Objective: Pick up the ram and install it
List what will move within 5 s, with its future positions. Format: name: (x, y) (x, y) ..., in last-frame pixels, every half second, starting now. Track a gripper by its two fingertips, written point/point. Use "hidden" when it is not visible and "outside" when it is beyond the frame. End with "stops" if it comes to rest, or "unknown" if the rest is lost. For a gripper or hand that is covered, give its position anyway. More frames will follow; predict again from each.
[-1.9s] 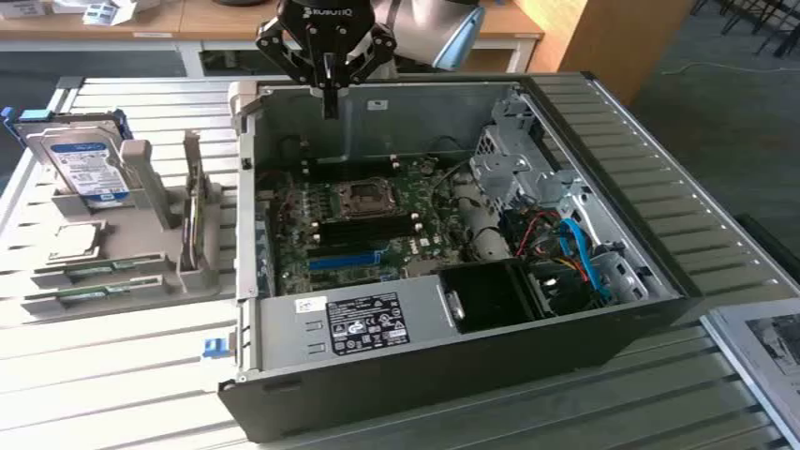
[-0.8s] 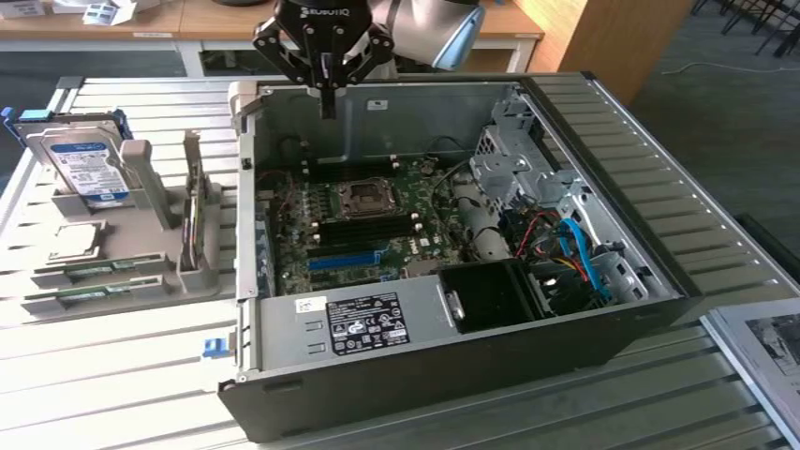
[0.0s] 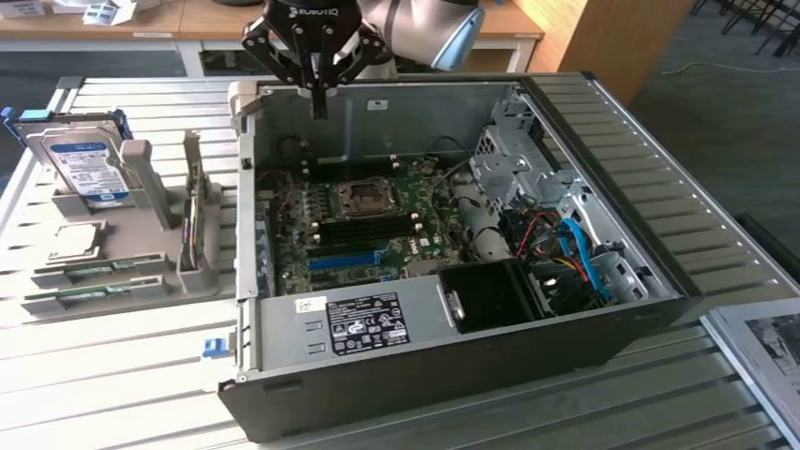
black Robotiq gripper: (316, 119)/(324, 119) (305, 119)/(313, 119) (292, 119)/(301, 119) (280, 120)/(288, 120) (266, 121)/(274, 121) (252, 121)/(260, 121) (237, 122)/(246, 122) (221, 124)/(230, 122) (205, 125)/(214, 123) (188, 125)/(197, 124) (170, 126)/(180, 125)

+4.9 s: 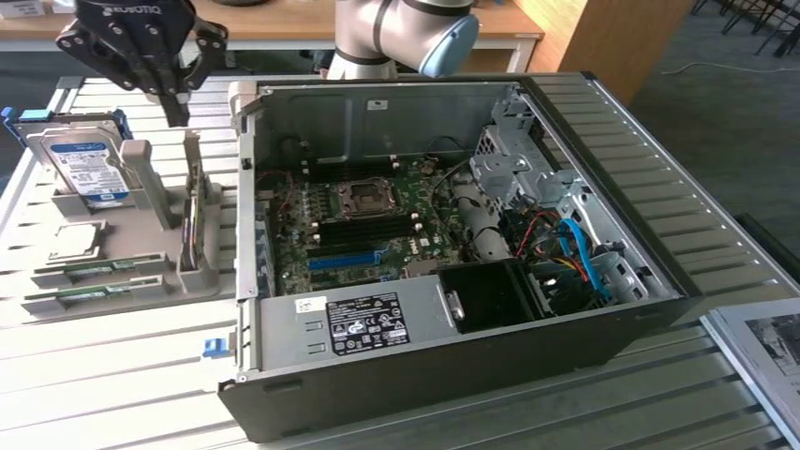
black Robotiq gripper: (174, 126)/(184, 125) (157, 127)/(167, 126) (140, 128)/(150, 127) (125, 129)/(135, 128) (110, 130)/(120, 128) (94, 130)/(104, 129) (78, 130)/(88, 129) (62, 131)/(72, 130) (46, 132)/(56, 131) (32, 133)/(42, 132) (23, 134)/(33, 132)

